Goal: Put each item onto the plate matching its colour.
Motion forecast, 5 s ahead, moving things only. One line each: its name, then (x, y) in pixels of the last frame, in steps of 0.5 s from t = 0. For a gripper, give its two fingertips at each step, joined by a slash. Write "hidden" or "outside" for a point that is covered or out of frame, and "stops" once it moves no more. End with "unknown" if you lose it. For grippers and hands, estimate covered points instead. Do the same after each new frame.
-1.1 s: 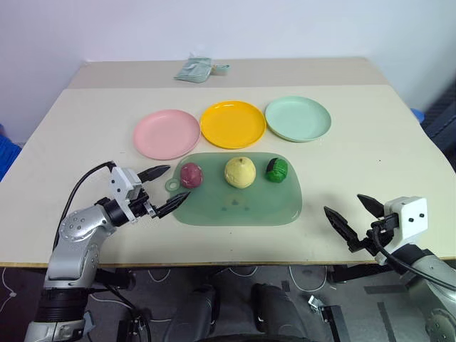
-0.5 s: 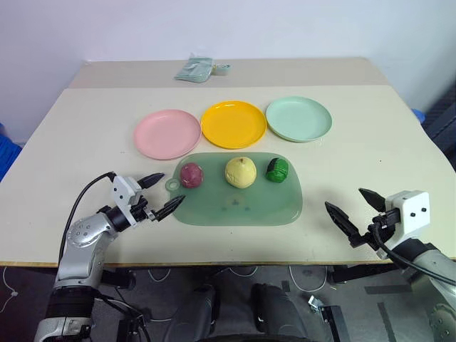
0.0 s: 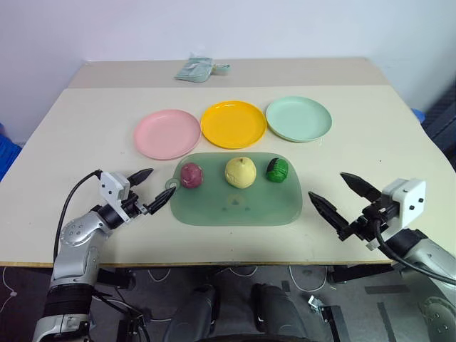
purple-red round fruit: (191, 175) (191, 175) (191, 175) (191, 175) (190, 171) (170, 150) (161, 133) (174, 128) (186, 123) stops
yellow pear: (240, 172) (240, 172) (240, 172) (240, 172) (240, 172) (240, 172) (240, 172) (240, 172) (240, 172) (238, 158) (235, 134)
left gripper: (153, 169)/(176, 187) (171, 155)/(196, 170) (186, 146)/(212, 159) (180, 151)/(205, 166) (179, 168)/(197, 177) (159, 149)/(179, 155) (156, 136)/(176, 143) (186, 140)/(204, 153) (216, 144)/(232, 163) (225, 136)/(242, 153) (223, 119)/(243, 128)
right gripper: (309, 192)/(340, 173) (287, 194)/(313, 167) (275, 196)/(296, 166) (276, 199)/(296, 169) (279, 197)/(300, 166) (279, 185)/(301, 154) (279, 178)/(302, 148) (280, 183)/(304, 154) (281, 187)/(306, 160) (291, 194)/(317, 168) (297, 193)/(325, 167)

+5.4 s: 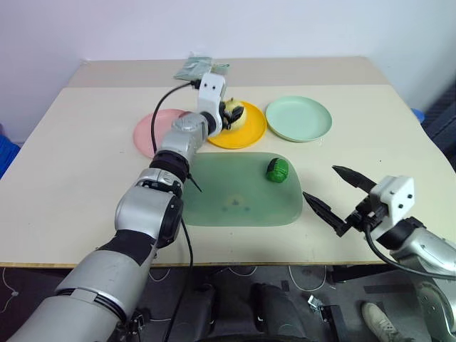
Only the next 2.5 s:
yellow pear: (232, 115) (229, 126) (227, 128) (225, 130) stops
green toy vegetable: (277, 170) (276, 170) (274, 170) (273, 170) (277, 138) (290, 129)
left gripper: (222, 106)/(244, 108) (211, 131)/(229, 140) (198, 147)/(214, 168) (190, 160)/(202, 190) (178, 158)/(195, 187) (159, 163)/(183, 189)
right gripper: (303, 192)/(332, 166) (288, 183)/(315, 160) (273, 180)/(297, 159) (259, 177)/(281, 158) (266, 143)/(287, 134) (278, 119)/(298, 109)

